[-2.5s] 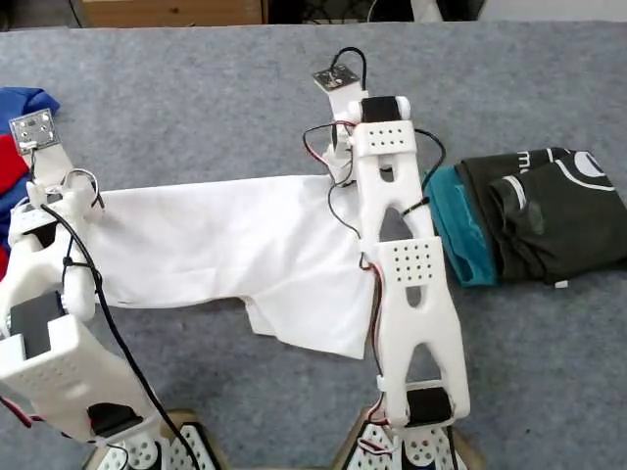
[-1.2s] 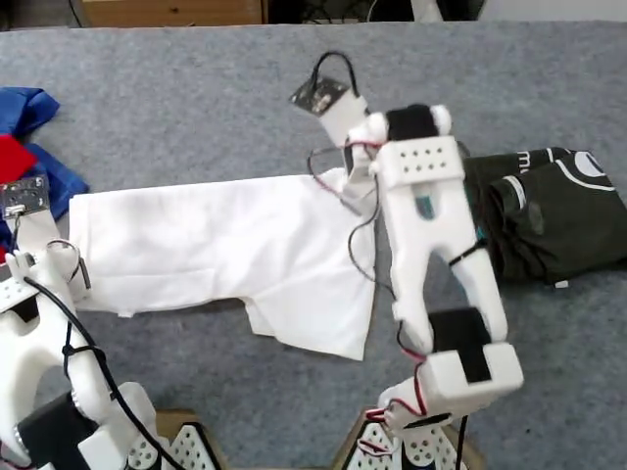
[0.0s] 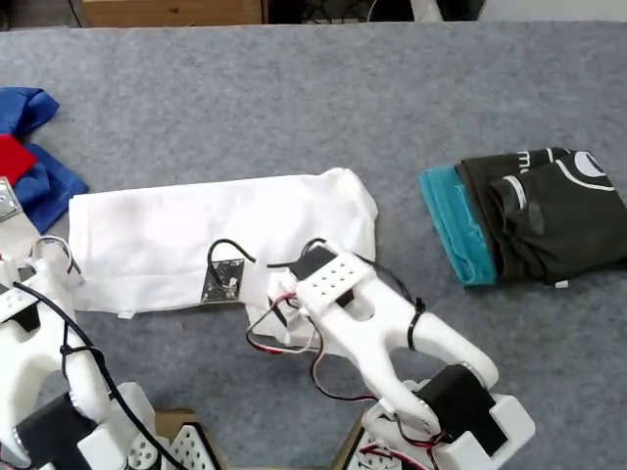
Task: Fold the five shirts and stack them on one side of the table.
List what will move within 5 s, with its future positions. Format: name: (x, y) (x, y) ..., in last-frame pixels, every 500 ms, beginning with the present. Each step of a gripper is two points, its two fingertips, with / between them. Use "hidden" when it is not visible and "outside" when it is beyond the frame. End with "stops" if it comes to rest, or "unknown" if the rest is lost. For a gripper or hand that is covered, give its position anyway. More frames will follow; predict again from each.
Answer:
white shirt: (235, 253) (235, 253) (235, 253) (235, 254) (232, 250) (227, 244) (221, 240) stops
left gripper: (77, 281)/(70, 286) (77, 280)/(69, 285) (77, 280)/(70, 285) (77, 280)/(70, 285) (77, 280)/(70, 285) (77, 280)/(70, 285) (77, 280)/(70, 285) (77, 280)/(70, 285) (75, 253)/(64, 269) (81, 243)/(44, 256) (91, 256)/(61, 255)
right gripper: (305, 326)/(307, 313) (307, 344)/(309, 314) (304, 352)/(305, 329) (298, 346)/(299, 336) (295, 312)/(297, 304) (285, 275)/(289, 267) (270, 246)/(276, 240) (289, 201)/(301, 193) (317, 213)/(325, 209) (325, 221)/(333, 216) (325, 221)/(333, 216)

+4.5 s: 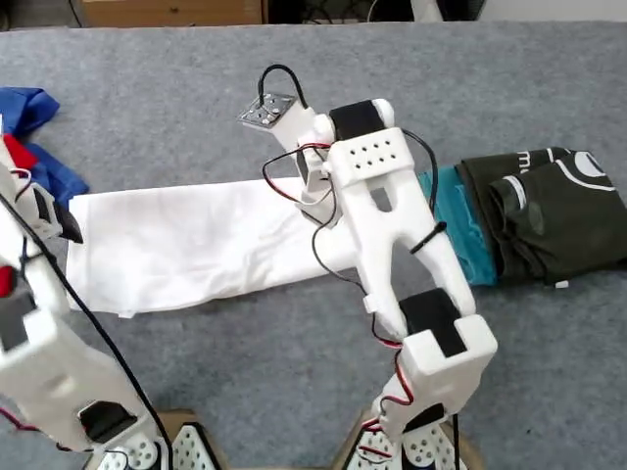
white shirt: (220, 240) (220, 240) (223, 239) (240, 238) (262, 236) (281, 233) (290, 231) (295, 230) stops
left gripper: (81, 243)/(44, 256) (91, 256)/(61, 255) (87, 244)/(76, 244) (157, 225)/(149, 227) (246, 207)/(237, 209) (308, 211)/(300, 213) (336, 214)/(328, 216) (356, 218)/(349, 220) (368, 221)/(361, 223) (378, 215)/(360, 218) (288, 152)/(268, 157)
right gripper: (325, 221)/(333, 216) (325, 221)/(333, 216) (354, 203)/(362, 199) (428, 179)/(436, 177) (511, 155)/(520, 156) (550, 161)/(559, 163) (559, 162)/(568, 164) (559, 162)/(568, 164) (559, 162)/(568, 164) (559, 162)/(568, 164) (533, 157)/(542, 159)

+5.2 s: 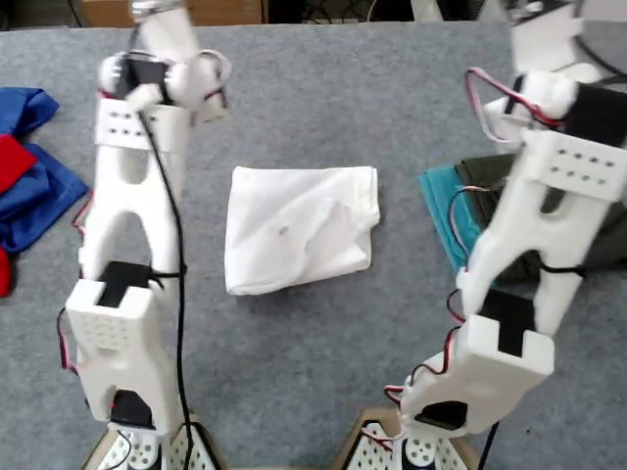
left gripper: (225, 114)/(210, 119) (129, 174)/(116, 181) (106, 229)/(97, 236) (117, 250)/(109, 256) (118, 250)/(110, 256) (120, 250)/(112, 256) (122, 249)/(114, 255) (131, 248)/(123, 254) stops
right gripper: (515, 155)/(524, 156) (373, 193)/(381, 190) (308, 219)/(316, 214) (337, 244)/(345, 239) (354, 241)/(362, 236) (327, 215)/(335, 210) (352, 241)/(360, 236) (375, 227)/(383, 222) (338, 221)/(346, 216) (331, 211)/(338, 206) (331, 200)/(339, 195)

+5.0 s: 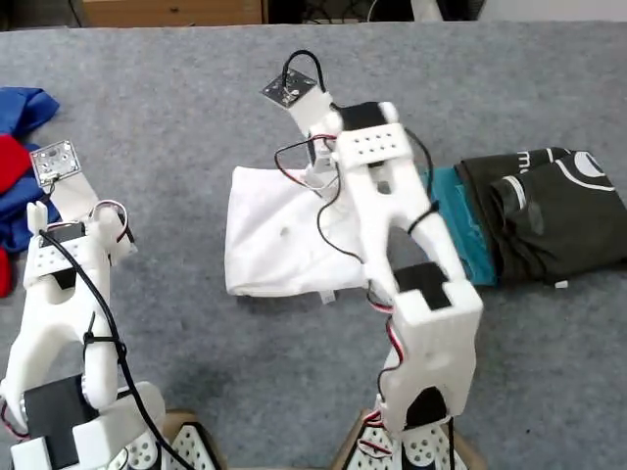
white shirt: (303, 231) (303, 231) (303, 232) (304, 232) (304, 232) (302, 232) (301, 232) (301, 232) (301, 232) (304, 234) (321, 231)
left gripper: (133, 248)/(125, 254) (134, 248)/(126, 254) (134, 248)/(126, 254) (167, 237)/(159, 242) (248, 209)/(239, 211) (248, 193)/(239, 194) (248, 200)/(239, 201) (219, 165)/(211, 167) (145, 222)/(136, 226) (126, 269)/(119, 274) (118, 267)/(111, 272)
right gripper: (331, 200)/(339, 195) (350, 226)/(357, 222) (368, 253)/(376, 248) (384, 260)/(392, 255) (397, 237)/(405, 233) (368, 284)/(378, 280) (378, 264)/(389, 254) (384, 257)/(390, 227) (343, 263)/(351, 234) (341, 264)/(347, 245) (370, 260)/(374, 252)

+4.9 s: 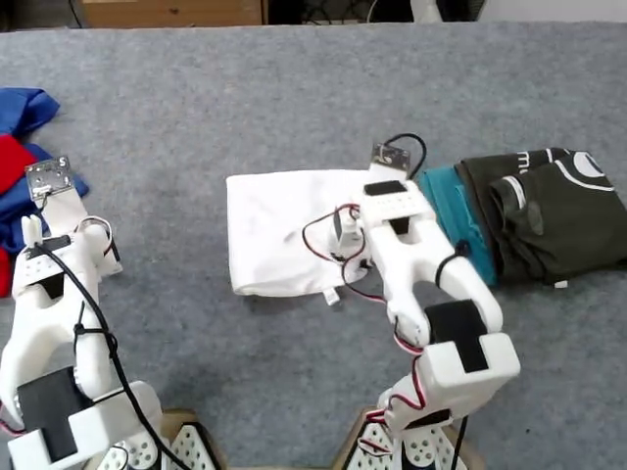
white shirt: (307, 232) (381, 224) (455, 216) (529, 209) (535, 214) (530, 218) stops
left gripper: (119, 267)/(111, 272) (118, 266)/(110, 271) (117, 265)/(109, 270) (117, 264)/(109, 269) (117, 264)/(109, 269) (117, 264)/(109, 269) (97, 266)/(88, 272) (63, 270)/(54, 277) outside outside outside
right gripper: (353, 264)/(358, 256) (437, 245)/(442, 237) (522, 225)/(527, 218) (606, 206)/(611, 200) (616, 212)/(623, 202) (557, 207)/(566, 186) (480, 240)/(488, 215) (415, 305)/(419, 281) (387, 323)/(385, 295) (383, 335)/(381, 307) (383, 338)/(381, 310)

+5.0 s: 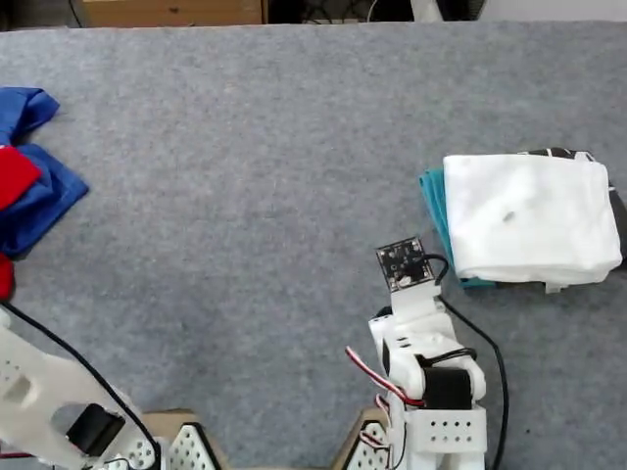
red shirt: (10, 205) (12, 247) (44, 272) (77, 297) (98, 300) (98, 300) (98, 300) (98, 300) (102, 297) (128, 272) (162, 240)
left gripper: outside outside outside (189, 315)/(179, 319) (202, 264)/(157, 284) (75, 247)/(41, 284) (60, 241)/(22, 277) (46, 267)/(9, 286) (46, 278)/(23, 286) (93, 246)/(84, 251) (155, 199)/(146, 204)

